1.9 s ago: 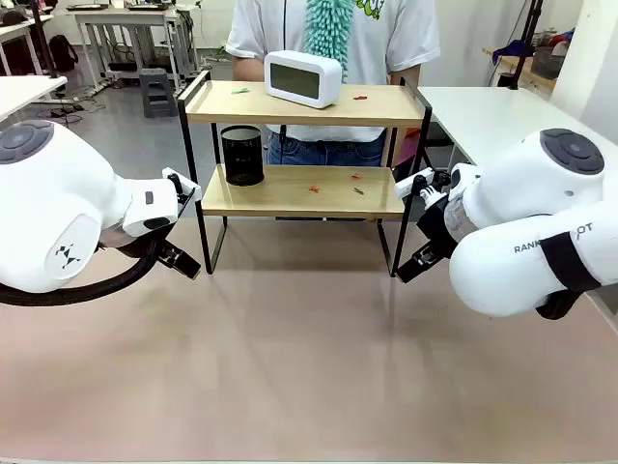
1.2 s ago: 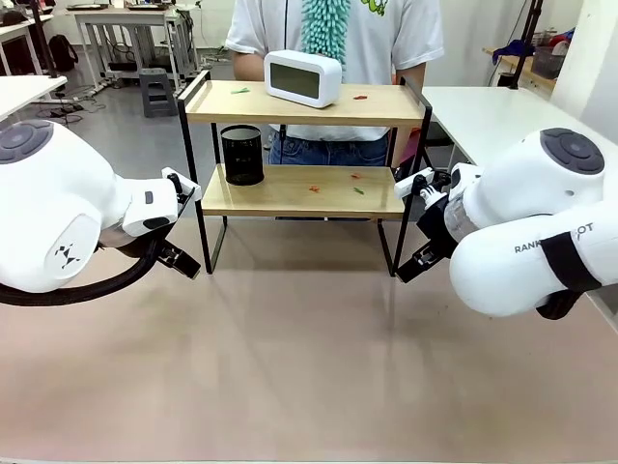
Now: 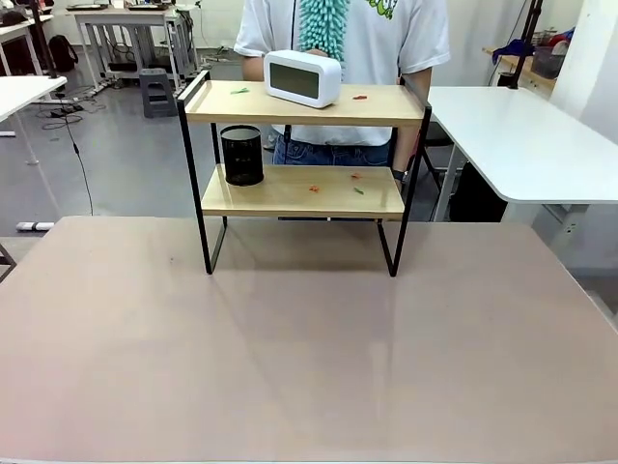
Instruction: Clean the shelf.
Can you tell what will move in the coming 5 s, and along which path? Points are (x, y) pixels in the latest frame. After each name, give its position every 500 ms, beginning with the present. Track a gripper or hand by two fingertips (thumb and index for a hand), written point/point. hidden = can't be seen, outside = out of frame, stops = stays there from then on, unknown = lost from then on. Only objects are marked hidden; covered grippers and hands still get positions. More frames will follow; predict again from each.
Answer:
turquoise microfiber duster: (323, 10) (288, 5) (220, 48) (152, 92) (136, 97) (133, 93) (134, 94) (135, 95) (141, 92) (133, 78) (53, 61)
hand on the left: (325, 53)/(323, 66) (290, 45)/(286, 58) (242, 60)/(237, 76) (195, 74)/(188, 93) (184, 74)/(178, 93) (183, 72)/(177, 90) (183, 72)/(177, 91) (183, 72)/(177, 92) (185, 67)/(179, 88) outside outside
robot's left gripper: outside outside outside outside outside/(7, 110) (90, 71)/(91, 122) (106, 69)/(108, 121) (117, 95)/(117, 104) (121, 94)/(121, 104) (116, 92)/(116, 99) outside

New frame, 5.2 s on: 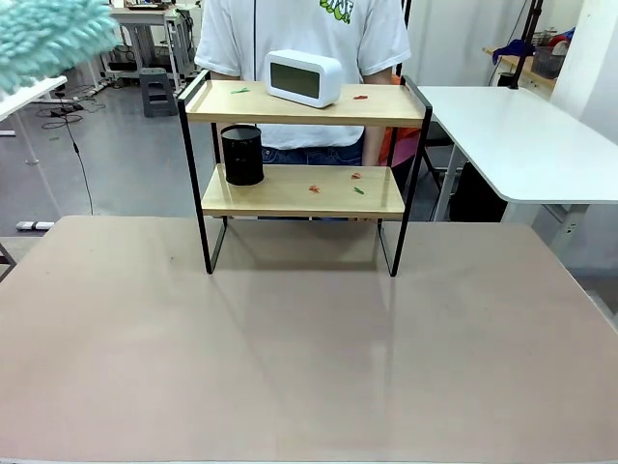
turquoise microfiber duster: (5, 56) (5, 112) (3, 106) (3, 104) (7, 104) (59, 66) (109, 27) (114, 26) (167, 48) (202, 71) (249, 82)
white digital clock: (303, 79) (303, 79) (303, 79) (301, 79) (303, 16) hidden hidden hidden hidden hidden hidden
light green paper scrap: (239, 91) (239, 91) (239, 91) (239, 91) (239, 91) (239, 91) (239, 91) (239, 91) (239, 91) (254, 91) (276, 92)
hand on the right: outside outside (301, 35)/(293, 23) (301, 49)/(286, 56) (311, 10)/(295, 13) (304, 3)/(282, 3) (296, 5)/(270, 5) (311, 0)/(285, 0) (331, 0)/(305, 0) (361, 0)/(334, 0) (371, 0)/(343, 0)
robot's left gripper: outside outside outside outside outside outside (74, 28)/(67, 33) (92, 30)/(85, 35) (149, 64)/(142, 66) (181, 98)/(173, 99) (243, 100)/(235, 101)

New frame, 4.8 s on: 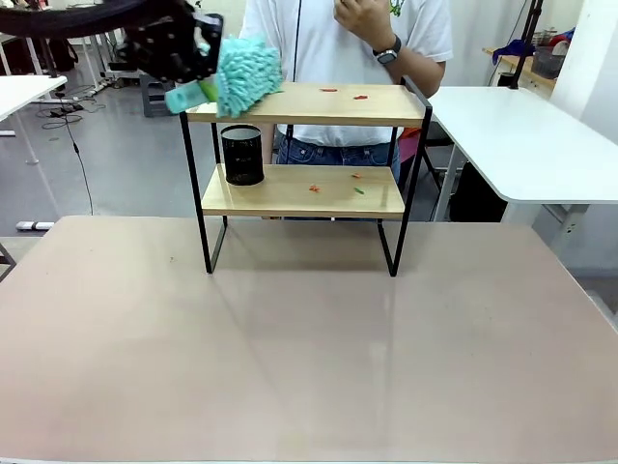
turquoise microfiber duster: (232, 81) (274, 84) (317, 88) (342, 94) (297, 99) (227, 94) (145, 29) (0, 104) (0, 115) (0, 125) (0, 135)
black mesh pen holder: (242, 156) (242, 156) (242, 156) (242, 156) (242, 156) (242, 156) (242, 156) (242, 156) (252, 149) (261, 141) (270, 134)
light green paper scrap: (276, 92) hidden hidden hidden hidden (287, 304) stops
short red paper scrap: (360, 98) (369, 99) (377, 101) (401, 109) (408, 224) (404, 298) stops
long red paper scrap: (328, 90) hidden hidden hidden (405, 267) stops
robot's left gripper: (215, 100)/(207, 101) (274, 109)/(267, 110) (305, 107)/(297, 109) (323, 117)/(315, 119) (250, 109)/(244, 110) (157, 103)/(154, 104) (43, 26)/(41, 32) outside outside outside outside

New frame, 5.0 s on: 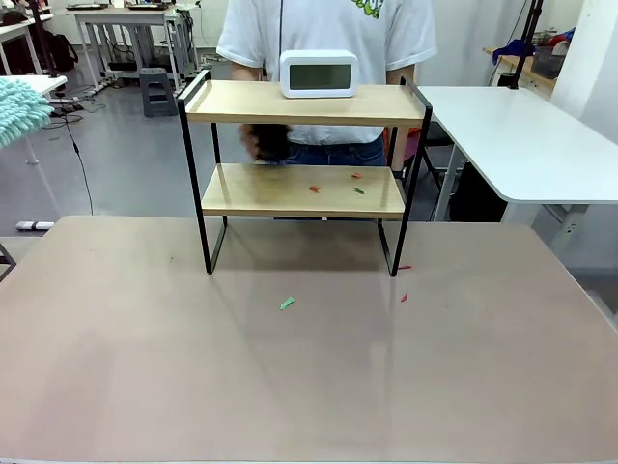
turquoise microfiber duster: (0, 135) (0, 155) (5, 236) (135, 198) (164, 191) (182, 187) (236, 201) (247, 186) (274, 185) (311, 193) (342, 201)
black mesh pen holder: (270, 134) (294, 14) (290, 3) (292, 8) (306, 15) (319, 10) (338, 4) (341, 6) (347, 8) (355, 11) (361, 13)
orange paper scrap: (356, 176) (356, 176) (356, 176) (356, 176) (356, 176) (356, 176) (356, 176) (356, 176) (363, 177) (373, 178) (385, 191)
hand on the left: (289, 127)/(253, 130) (282, 0)/(293, 8) (275, 0)/(293, 1) (276, 0)/(293, 6) (295, 0)/(304, 4) (305, 0)/(315, 1) (328, 0)/(347, 2) (332, 0)/(348, 5) (337, 0)/(353, 6) (344, 0)/(360, 4) (350, 0)/(365, 2)
robot's left gripper: outside outside outside (91, 236)/(87, 238) (126, 228)/(121, 230) (144, 225)/(139, 227) (212, 233)/(206, 235) (238, 213)/(232, 215) (264, 218)/(258, 220) (311, 229)/(305, 230) (329, 238)/(323, 238)

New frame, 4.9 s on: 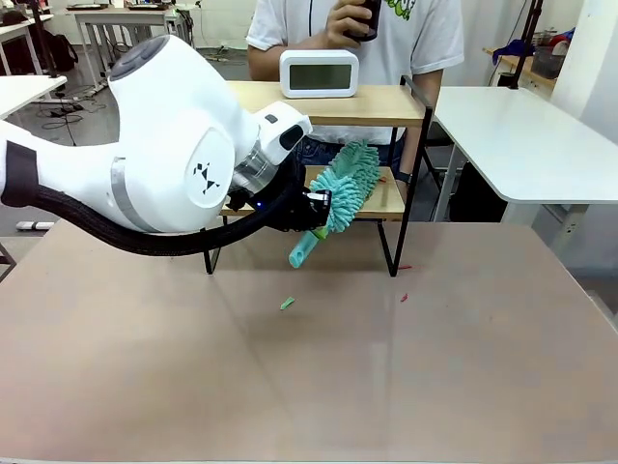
turquoise microfiber duster: (340, 199) (350, 209) (277, 224) (182, 240) (55, 186) (8, 154) (0, 130) (0, 115) (0, 116) (0, 39) (41, 66)
black mesh pen holder: (361, 13) (362, 15) (359, 16) (355, 18) (352, 18) (351, 18) (351, 17) (301, 113) (259, 153) (252, 158) (252, 158)
orange paper scrap: (381, 179) (401, 241) (405, 253) (405, 253) (405, 253) (405, 253) (405, 253) (405, 253) (405, 253) (405, 253) hidden
hand on the left: (350, 0)/(365, 2) (350, 0)/(366, 3) (347, 0)/(362, 4) (343, 0)/(357, 6) (340, 0)/(353, 7) (339, 0)/(352, 6) (339, 0)/(351, 6) (307, 96)/(290, 104) (279, 145)/(238, 142) outside outside
robot's left gripper: (326, 236)/(320, 236) (334, 243)/(328, 243) (254, 254)/(248, 254) (198, 261)/(193, 261) outside outside outside outside outside outside outside

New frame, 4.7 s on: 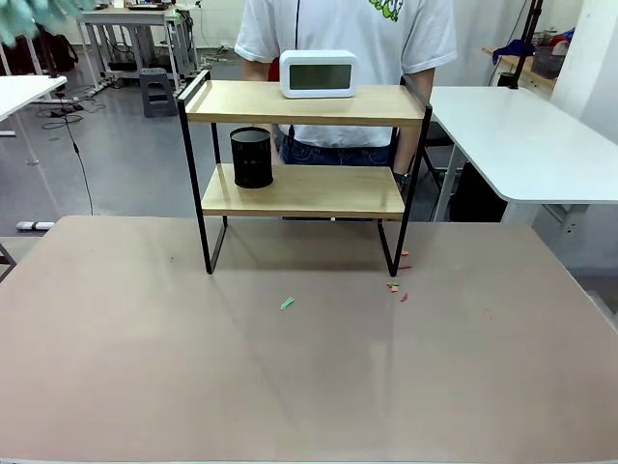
turquoise microfiber duster: (0, 0) (68, 111) (137, 222) (208, 232) (232, 205) (237, 174) (238, 178) (239, 179) (243, 183) (285, 178) (473, 0)
robot's left gripper: outside outside outside (12, 207)/(23, 217) (83, 188)/(89, 198) (97, 169)/(103, 179) (99, 174)/(105, 184) (98, 174)/(105, 184) (96, 167)/(112, 192) (33, 90)/(72, 153) outside
robot's right gripper: outside outside (559, 49)/outside (389, 133)/(386, 89) (373, 193)/(375, 145) (384, 214)/(388, 166) (385, 209)/(388, 188) (383, 212)/(386, 193) (384, 208)/(385, 199) (398, 192)/(400, 183) (601, 26)/(611, 10)

